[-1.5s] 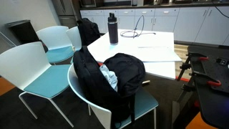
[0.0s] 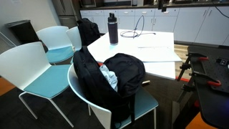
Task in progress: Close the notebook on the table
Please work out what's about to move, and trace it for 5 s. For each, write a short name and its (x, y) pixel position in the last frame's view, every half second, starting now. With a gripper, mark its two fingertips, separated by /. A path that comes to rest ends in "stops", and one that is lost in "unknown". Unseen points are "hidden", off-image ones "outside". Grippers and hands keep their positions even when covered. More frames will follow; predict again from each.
gripper: (159, 10)/(163, 12) (152, 25)/(154, 29) (151, 26)/(153, 30) (148, 35)/(148, 41) (148, 43)/(147, 51) (147, 48)/(146, 56) (144, 53)/(143, 62) (143, 56)/(142, 64) (141, 58)/(140, 61) (140, 59)/(140, 59) (143, 54)/(143, 55)

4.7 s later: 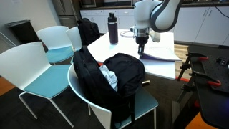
purple notebook: (155, 48) (157, 45) (158, 41) (159, 40) (159, 39) (158, 35) (156, 34) (153, 37) (151, 38) stops
gripper: (141, 57)/(141, 58) (145, 50)/(145, 50) (149, 40)/(150, 40) (150, 38)/(150, 38) (151, 35)/(151, 35) (151, 26)/(152, 26) (149, 26)/(149, 26) (142, 28)/(146, 29) (147, 24)/(154, 25) (160, 15)/(165, 16) (166, 10)/(167, 11)

